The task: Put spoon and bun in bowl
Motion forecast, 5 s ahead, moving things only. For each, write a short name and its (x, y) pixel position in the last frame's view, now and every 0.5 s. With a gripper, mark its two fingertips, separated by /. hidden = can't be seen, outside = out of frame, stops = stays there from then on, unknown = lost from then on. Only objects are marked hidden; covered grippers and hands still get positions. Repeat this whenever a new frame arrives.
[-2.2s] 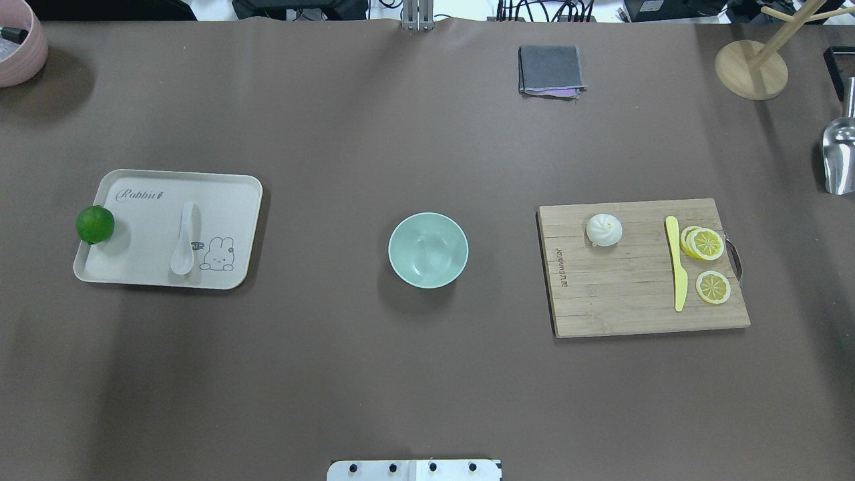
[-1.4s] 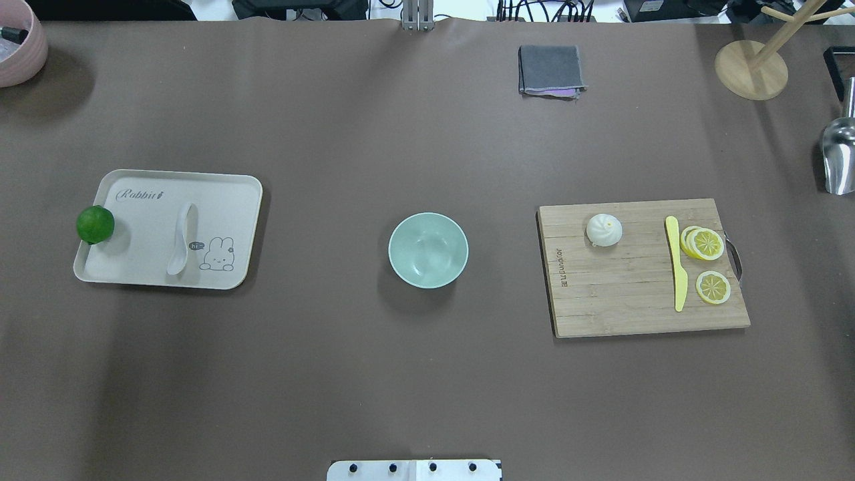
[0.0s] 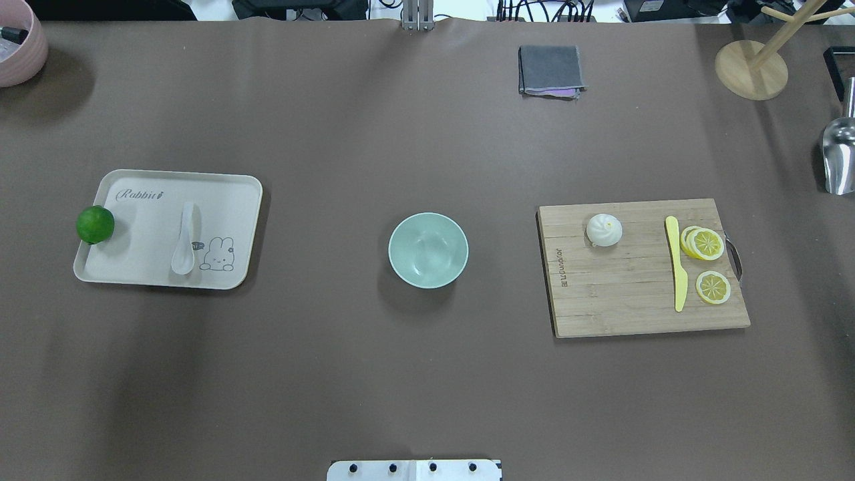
white ceramic spoon: (183, 240) (183, 240) (182, 240) (182, 240) (183, 240) (183, 240) (184, 239) (185, 237) (221, 233) (300, 224) (365, 228)
robot's left gripper: outside outside (77, 208)/(118, 202) (156, 214)/(194, 211) (165, 221)/(197, 220) (172, 226)/(197, 225) (177, 232)/(201, 232) (181, 235)/(192, 235) (209, 218)/(218, 218) (294, 208)/(304, 208) (373, 224)/(384, 222)
robot's right gripper: outside (833, 174)/outside (745, 184)/(790, 177) (687, 198)/(733, 190) (667, 205)/(713, 195) (659, 206)/(704, 197) (658, 207)/(703, 199) (658, 208)/(703, 200) (653, 209)/(699, 200) (625, 218)/(669, 207) (602, 226)/(642, 213)

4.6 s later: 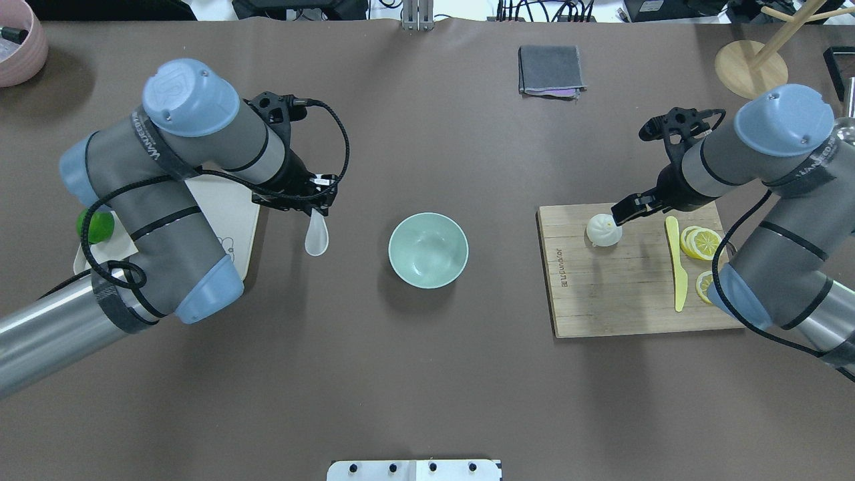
white ceramic spoon: (318, 222) (379, 230) (409, 237) (419, 242) (425, 246) (424, 243) stops
white steamed bun: (604, 230) (604, 230) (603, 229) (602, 228) (591, 222) (514, 232) (441, 251) (435, 264) stops
robot's left gripper: (315, 212)/(325, 211) (382, 224)/(392, 223) (414, 223)/(423, 222) (410, 225)/(434, 222) (370, 214)/(421, 206) (226, 198)/(276, 198) (146, 181)/(197, 182) (125, 182)/(177, 182) (18, 189)/(73, 194) outside outside
robot's right gripper: (619, 219)/(662, 208) (599, 228)/(639, 216) (601, 232)/(628, 223) (609, 230)/(614, 229) (575, 217)/(580, 216) (477, 236)/(481, 236) (431, 255)/(441, 256) (433, 242)/(481, 244) (575, 208)/(625, 205) (741, 209)/(789, 196) outside

